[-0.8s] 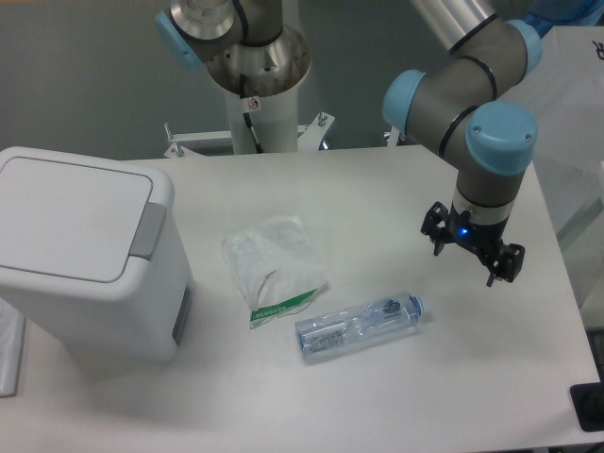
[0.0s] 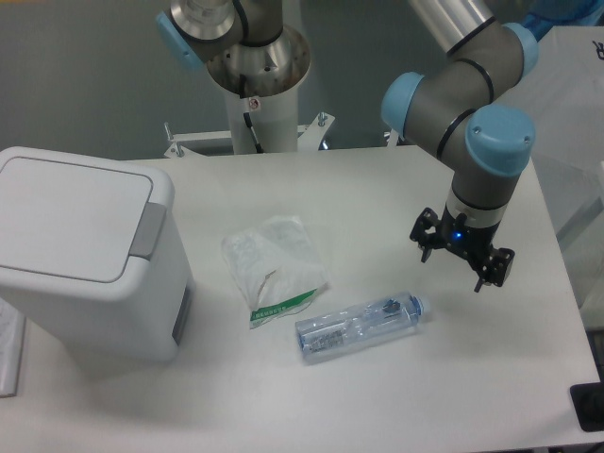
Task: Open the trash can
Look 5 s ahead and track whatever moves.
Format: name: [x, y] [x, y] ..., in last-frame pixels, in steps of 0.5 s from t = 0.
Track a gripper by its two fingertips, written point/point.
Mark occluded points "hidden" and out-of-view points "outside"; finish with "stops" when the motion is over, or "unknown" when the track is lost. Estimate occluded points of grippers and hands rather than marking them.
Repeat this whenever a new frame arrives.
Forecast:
white trash can lid: [68, 218] [68, 218] [68, 218] [68, 218] [68, 218] [68, 218] [68, 218] [68, 218] [68, 218] [68, 218] [6, 151]
gripper: [479, 290]/[429, 262] [453, 302]/[394, 286] [367, 311]/[302, 292] [297, 294]/[227, 271] [262, 283]/[193, 258] [248, 266]/[180, 241] [223, 267]/[157, 241] [209, 265]/[143, 238] stops

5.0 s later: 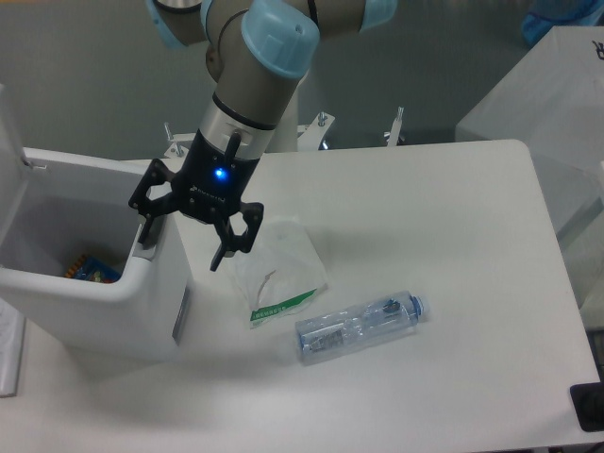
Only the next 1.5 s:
white trash can lid: [6, 151] [7, 175] stops
gripper: [211, 268]/[146, 242] [228, 259]/[159, 233] [328, 260]/[256, 239] [417, 280]/[353, 267]

